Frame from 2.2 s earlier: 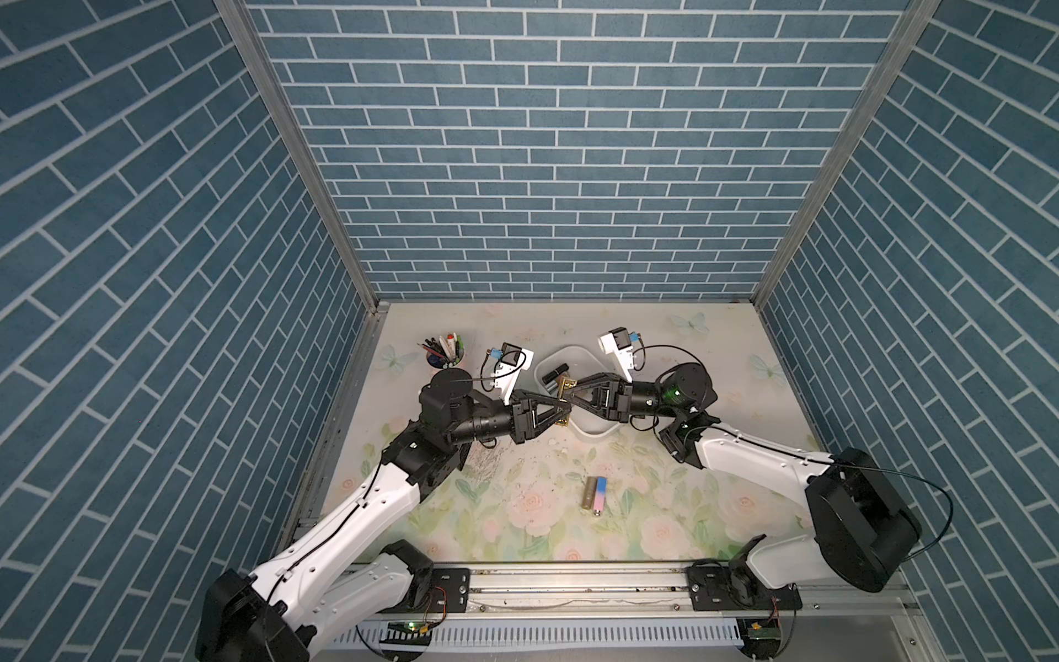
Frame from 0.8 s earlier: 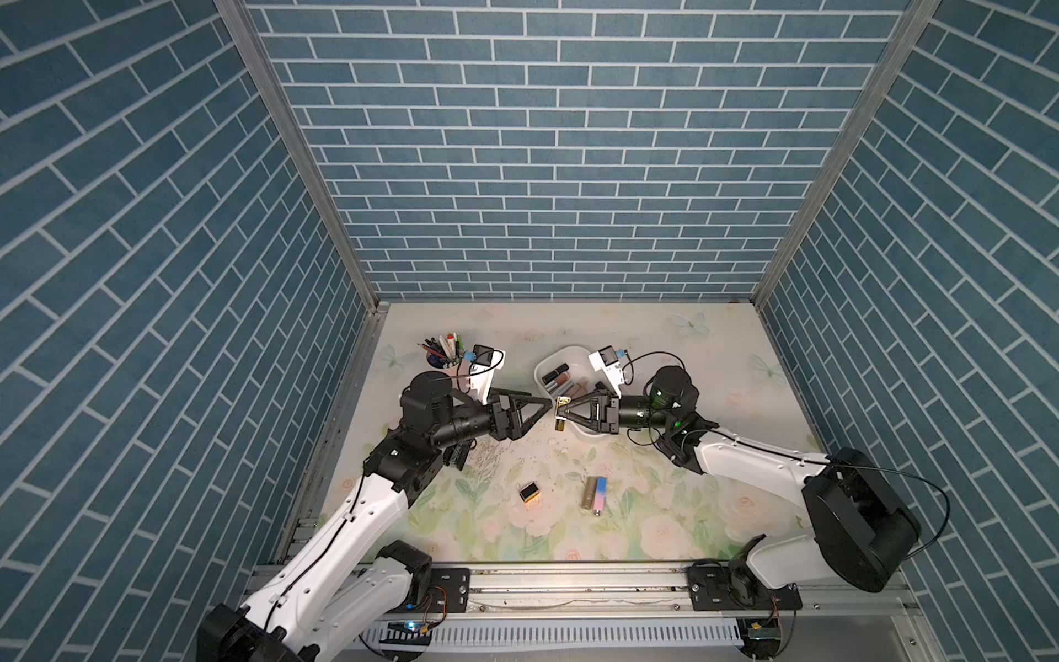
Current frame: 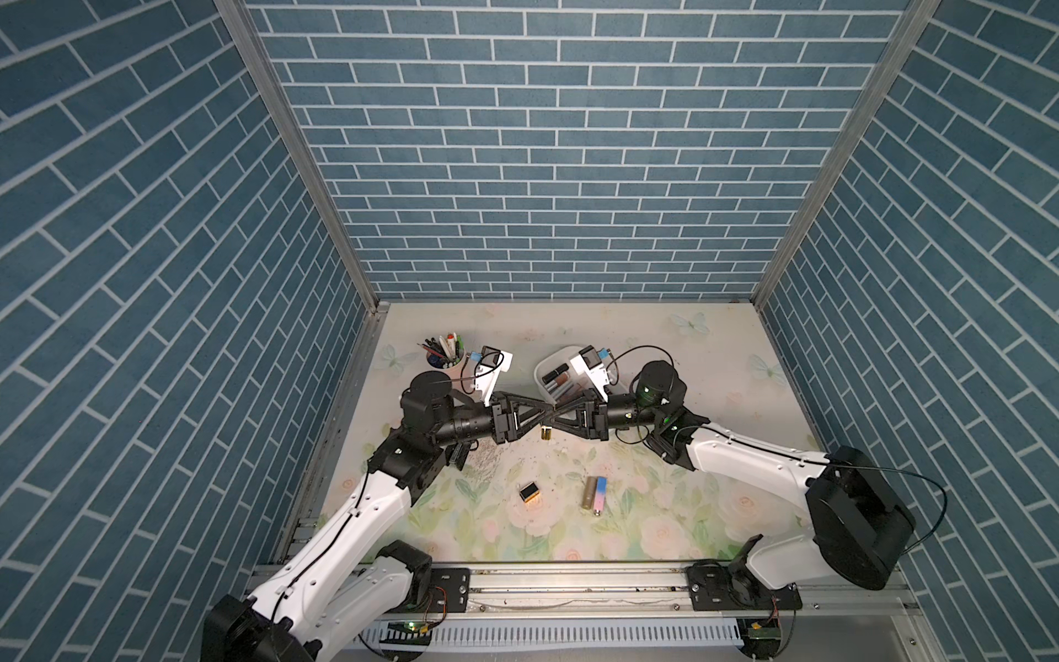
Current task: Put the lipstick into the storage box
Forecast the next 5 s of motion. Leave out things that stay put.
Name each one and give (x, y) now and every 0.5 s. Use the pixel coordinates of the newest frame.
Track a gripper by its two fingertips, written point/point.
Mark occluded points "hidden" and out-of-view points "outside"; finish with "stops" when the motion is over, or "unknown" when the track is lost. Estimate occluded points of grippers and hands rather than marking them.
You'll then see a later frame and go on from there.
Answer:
gold lipstick tube: (546, 424) (543, 427) (537, 426) (512, 425) (478, 432) (471, 432) (468, 434) (471, 421) (475, 395) (476, 378) (480, 381)
black and gold lipstick cap: (529, 492) (529, 492) (529, 492) (529, 492) (529, 492) (529, 492) (529, 492) (534, 472) (531, 424) (514, 392) (500, 389)
robot's left gripper: (544, 404)/(551, 408) (545, 407)/(549, 410) (541, 407)/(546, 409) (506, 403)/(514, 404) (464, 412)/(475, 411) (457, 413)/(468, 412) (456, 413)/(466, 411) (457, 407)/(467, 405) (464, 366)/(472, 364) stops
robot's right gripper: (543, 421)/(542, 417) (540, 424)/(539, 420) (538, 427)/(537, 418) (536, 449)/(548, 435) (541, 507)/(541, 478) (536, 501)/(529, 474) (534, 496)/(527, 479) (540, 495)/(538, 484) (529, 436)/(534, 424) (512, 399)/(520, 389) (497, 399)/(505, 388)

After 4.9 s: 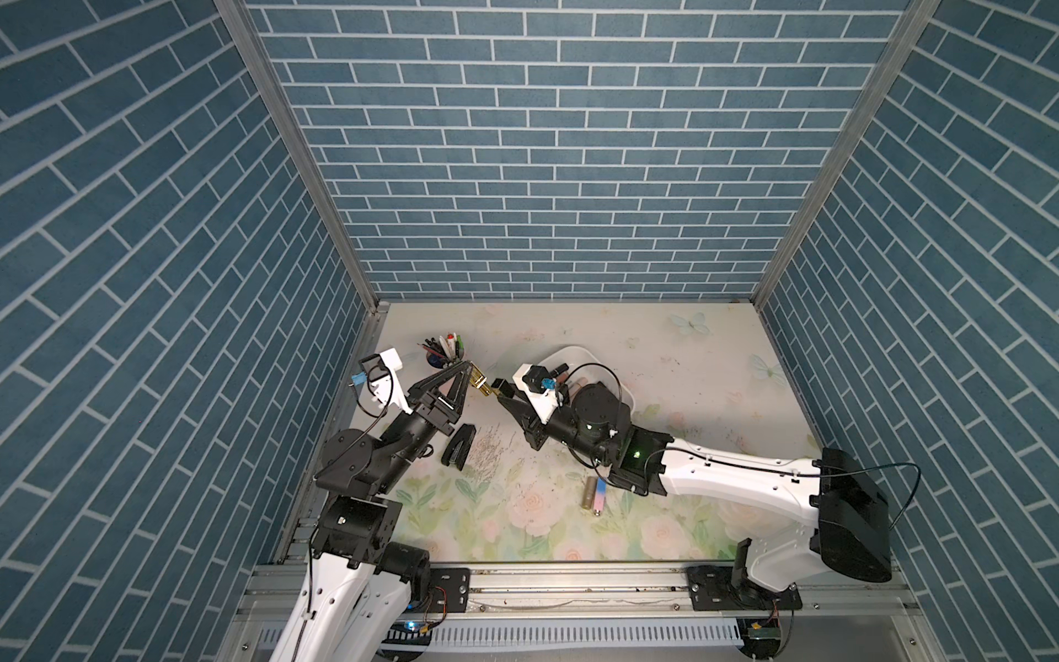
gold lipstick tube: (480, 381) (478, 381) (477, 380) (475, 379) (471, 378) (467, 378) (467, 379) (469, 379) (478, 382) (503, 393) (513, 400)
black and gold lipstick cap: (501, 387) (495, 397) (493, 394) (491, 391) (487, 389) (482, 388) (492, 385) (523, 401) (536, 431) (520, 437) (526, 420)
robot's left gripper: (464, 363)/(470, 364) (463, 363)/(469, 364) (462, 362)/(468, 363) (462, 362)/(468, 363) (456, 361)/(463, 361) (451, 363)/(458, 362) (457, 365)/(464, 365) (452, 361)/(459, 361) (461, 364)/(468, 364) (494, 369)/(498, 375) (507, 379)/(510, 388)
robot's right gripper: (499, 398)/(507, 388) (489, 408)/(497, 397) (490, 406)/(498, 394) (485, 402)/(493, 390) (481, 396)/(490, 385) (477, 395)/(485, 384) (486, 403)/(493, 391) (540, 410)/(546, 397) (538, 435)/(541, 421) (518, 450)/(513, 438) (528, 425)/(524, 415)

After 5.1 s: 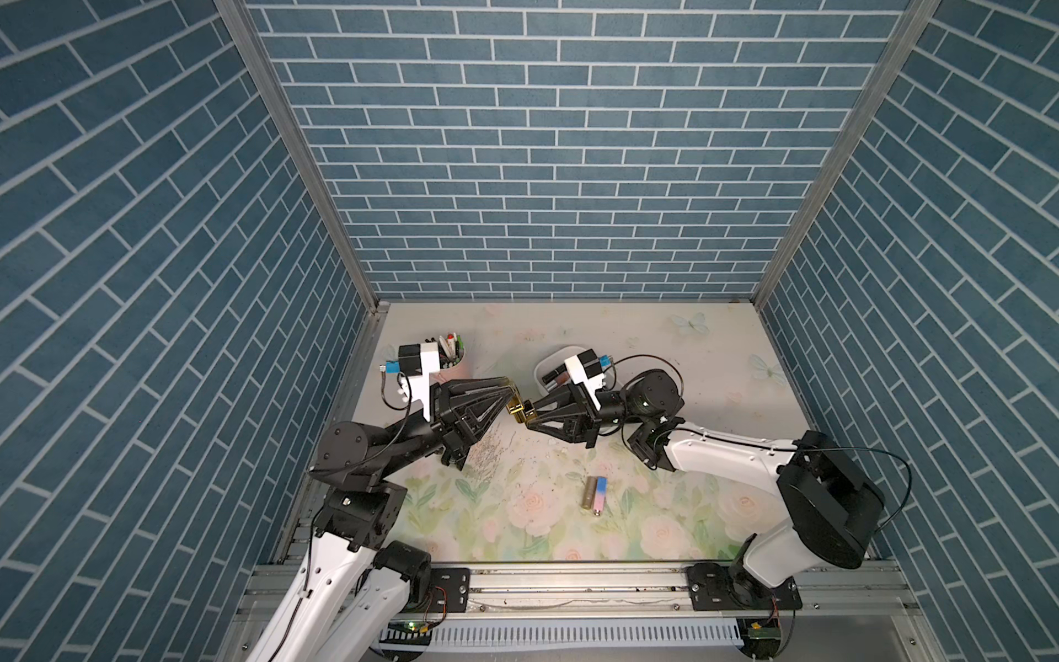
gold lipstick tube: (515, 401) (517, 402) (518, 402) (517, 402) (516, 401) (514, 396) (517, 389) (523, 387) (532, 366) (548, 346) (570, 356)
black and gold lipstick cap: (528, 415) (528, 415) (528, 417) (527, 420) (525, 418) (521, 412) (525, 405) (531, 404) (538, 384) (554, 364) (578, 370)
robot's left gripper: (509, 381)/(512, 389) (513, 383)/(516, 392) (511, 378)/(515, 386) (511, 378)/(515, 386) (510, 376)/(514, 385) (508, 376)/(513, 384) (514, 373)/(520, 382) (520, 372)/(526, 382) (523, 370)/(528, 380) (517, 373)/(541, 401) (488, 373)/(524, 389)
robot's right gripper: (528, 424)/(524, 413) (529, 422)/(525, 411) (527, 431)/(523, 420) (527, 432)/(522, 421) (525, 429)/(520, 418) (521, 418)/(517, 409) (525, 411)/(521, 402) (532, 408)/(528, 398) (533, 403)/(529, 393) (550, 371)/(549, 359) (579, 378)/(587, 372)

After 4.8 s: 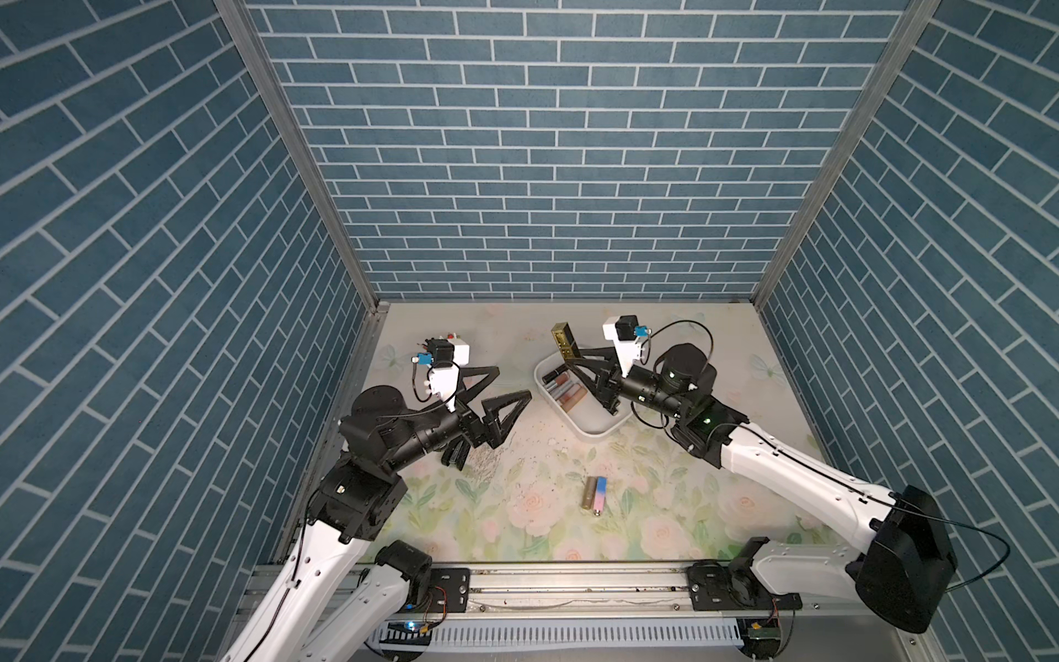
gold lipstick tube: (564, 339) (579, 381) (582, 396) (584, 404) stops
black and gold lipstick cap: (571, 356) (589, 392) (592, 405) (594, 412) stops
blue and pink lipstick: (599, 495) (599, 495) (599, 495) (599, 495) (599, 495) (599, 495) (599, 495) hidden hidden hidden (604, 465)
robot's left gripper: (499, 370)/(530, 394) (483, 384)/(520, 394) (483, 388)/(520, 398) (483, 389)/(520, 399) (488, 400)/(524, 408) (512, 427)/(547, 438) stops
robot's right gripper: (566, 361)/(572, 354) (592, 400)/(599, 393) (593, 412)/(598, 405) (590, 415)/(602, 401) (597, 409)/(617, 396) (591, 493)/(616, 481) (588, 495)/(610, 485) (591, 496)/(615, 485) (597, 497)/(613, 490) (603, 496)/(622, 487) (606, 485)/(614, 481)

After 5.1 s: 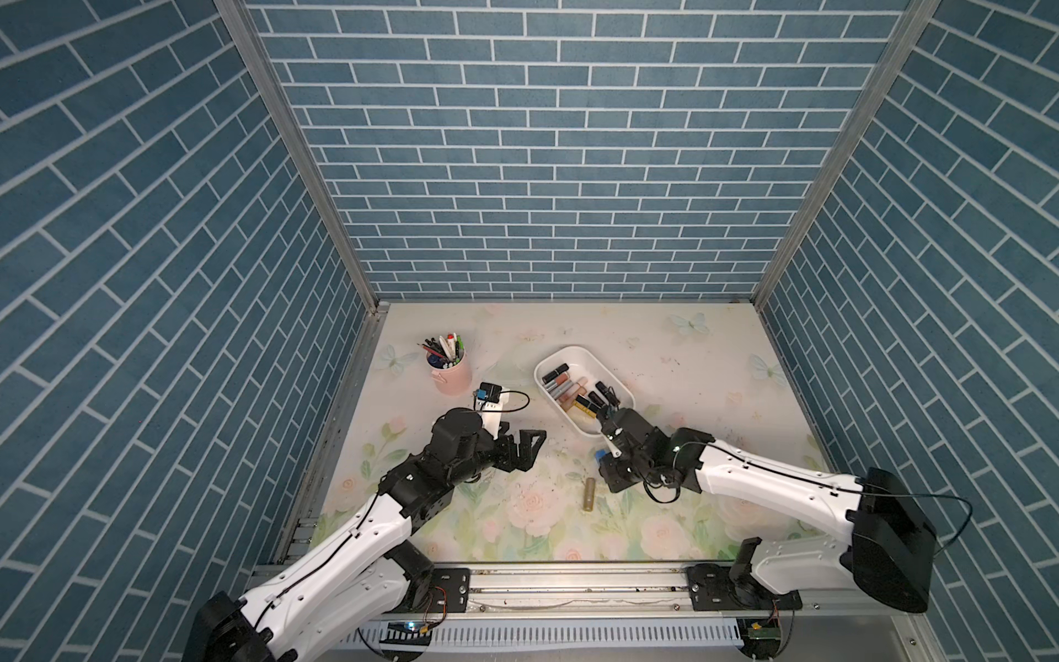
blue and pink lipstick: (604, 465) (609, 396) hidden hidden (604, 407) stops
robot's left gripper: (510, 425)/(545, 435) (511, 423)/(546, 433) (516, 428)/(551, 439) (516, 428)/(551, 439) (515, 422)/(551, 431) (499, 416)/(537, 420) (477, 427)/(515, 424) (476, 427)/(515, 424) (476, 429)/(515, 426) (476, 429)/(515, 426) (489, 420)/(528, 420)
robot's right gripper: (602, 471)/(611, 467) (598, 396)/(606, 393) (603, 401)/(610, 397) (601, 402)/(612, 396) (596, 388)/(614, 381) (580, 470)/(605, 458) (573, 488)/(599, 476) (575, 495)/(596, 484) (580, 494)/(587, 490) (568, 450)/(576, 446) (593, 359)/(601, 358)

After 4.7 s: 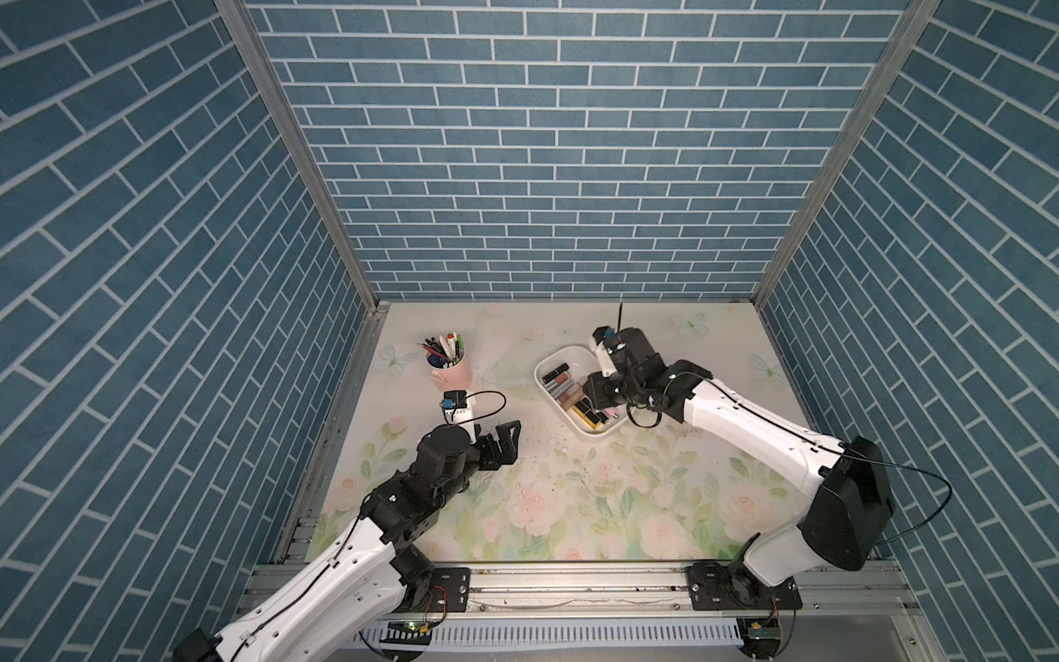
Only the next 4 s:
robot's left gripper: (480, 427)/(519, 425) (490, 419)/(529, 419) (490, 420)/(529, 420) (490, 419)/(529, 420) (476, 400)/(517, 398) (411, 407)/(459, 393) (372, 411)/(417, 390) (396, 400)/(438, 390) (400, 392)/(442, 384)
robot's right gripper: (583, 391)/(592, 389) (585, 363)/(592, 360) (576, 358)/(582, 354) (570, 369)/(584, 359) (591, 350)/(612, 338) (689, 393)/(724, 390) (699, 394)/(734, 394) (696, 385)/(731, 384) (692, 385)/(733, 383)

